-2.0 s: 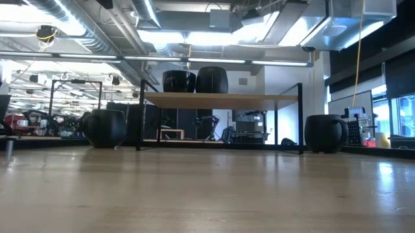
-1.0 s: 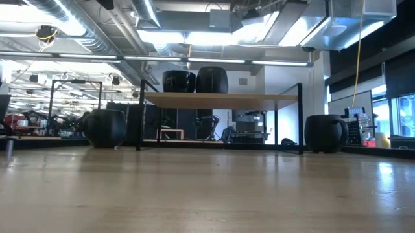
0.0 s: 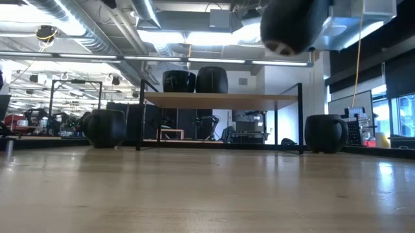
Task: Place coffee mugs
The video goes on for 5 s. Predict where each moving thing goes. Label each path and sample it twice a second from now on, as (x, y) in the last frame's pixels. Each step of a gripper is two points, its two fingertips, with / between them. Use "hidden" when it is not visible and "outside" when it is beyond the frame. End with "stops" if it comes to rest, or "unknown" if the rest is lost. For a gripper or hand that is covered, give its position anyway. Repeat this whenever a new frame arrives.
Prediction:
matte black rounded mug: (294, 23) (264, 54) (258, 78) (255, 81) (253, 82) stops
robot's left gripper: (115, 7)/outside (121, 16)/(118, 9) (124, 20)/(121, 13) (124, 20)/(122, 14) (124, 20)/(122, 14) (124, 20)/(122, 14) (128, 18)/(125, 12) (128, 25)/(126, 19) stops
robot's right gripper: (296, 25)/(297, 25) (268, 56)/(268, 56) (262, 77)/(262, 77) (261, 78)/(261, 78) (256, 77)/(258, 77) (256, 71)/(259, 71) (268, 38)/(270, 40) (299, 53)/(303, 54) (317, 87)/(323, 88) (318, 103)/(327, 101) (323, 111)/(331, 109)

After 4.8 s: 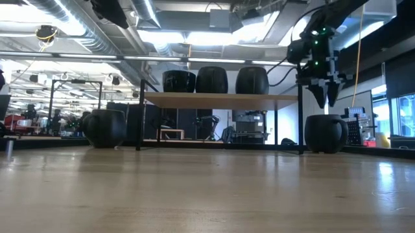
matte black rounded mug: (326, 134) (326, 134) (326, 134) (326, 134) (329, 133) (315, 102) (301, 72) (287, 41) (277, 51) (273, 69) (272, 73)
robot's right gripper: (321, 108)/(330, 106) (327, 107)/(333, 106) (320, 108)/(324, 110) (320, 120)/(324, 121) (326, 127)/(328, 127) (323, 111)/(323, 111) (305, 63)/(305, 63) (284, 32)/(284, 32) (272, 42)/(272, 42) (268, 59)/(268, 60) (267, 64)/(267, 64)

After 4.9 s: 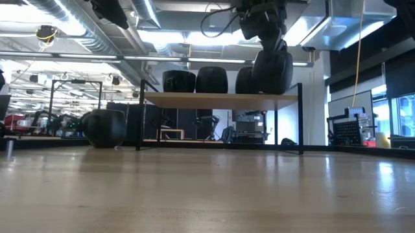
robot's left gripper: (128, 28)/(127, 22) (128, 28)/(127, 22) (128, 28)/(126, 22) (128, 28)/(126, 22) (127, 29)/(125, 24) (91, 28)/(83, 15) (26, 30)/(1, 8) outside (77, 11)/outside (177, 42)/(178, 43) (182, 73)/(182, 74)
robot's right gripper: (267, 63)/(268, 63) (265, 65)/(265, 65) (263, 65)/(265, 69) (259, 50)/(261, 54) outside/(250, 6) outside outside outside/(313, 12) (312, 1)/(308, 15) (287, 17)/(289, 27) (280, 32)/(283, 39)

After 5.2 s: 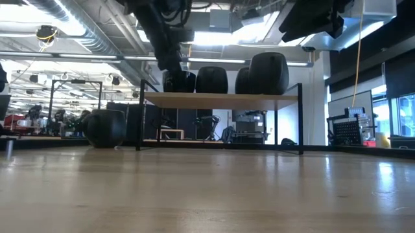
robot's left gripper: (183, 78)/(183, 78) (175, 80)/(175, 80) (172, 77)/(172, 77) (165, 78)/(165, 79) (174, 7)/(174, 6) outside outside outside outside outside (69, 17)/(67, 15)
robot's right gripper: (280, 31)/(283, 39) (282, 34)/(285, 41) (282, 34)/(285, 41) (282, 34)/(285, 41) (284, 32)/(286, 40) (288, 31)/(289, 40) (290, 31)/(290, 40) (289, 32)/(290, 41) (287, 32)/(289, 41) (288, 32)/(289, 41) (291, 32)/(291, 41)

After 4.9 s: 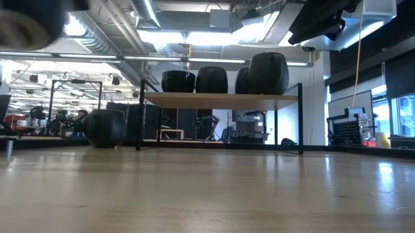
matte black rounded mug: (28, 14) (124, 17) (163, 26) (189, 35) (201, 38) (202, 38) (204, 40) (214, 36) (226, 32) (229, 37) (225, 55)
robot's left gripper: (37, 20)/(35, 19) (138, 20)/(138, 19) (181, 38)/(181, 38) (186, 44)/(187, 44) (189, 45)/(189, 45) (192, 44)/(193, 43) (193, 43)/(195, 42) (179, 24)/(183, 22) outside outside outside
robot's right gripper: (291, 32)/(291, 41) (273, 29)/(275, 36) (260, 13)/(263, 17) (224, 8)/(228, 16) (217, 19)/(225, 22) (213, 30)/(219, 30) (213, 29)/(215, 29) (221, 21)/(223, 22) (236, 9)/(239, 11) (228, 18)/(231, 20) (223, 40)/(226, 41)

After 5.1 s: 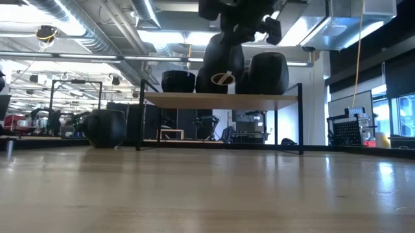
matte black rounded mug: (224, 59) (226, 67) (222, 71) (219, 72) stops
robot's left gripper: outside outside outside outside outside outside outside (136, 4)/outside (114, 49)/(119, 45) (109, 92)/(114, 91) (112, 109)/(116, 109)
robot's right gripper: (222, 43)/(225, 44) (223, 50)/(226, 51) (218, 55)/(221, 56) (217, 57)/(220, 58) (212, 60)/(219, 63) (210, 61)/(222, 65) (217, 37)/(229, 42) outside outside outside outside/(309, 1)

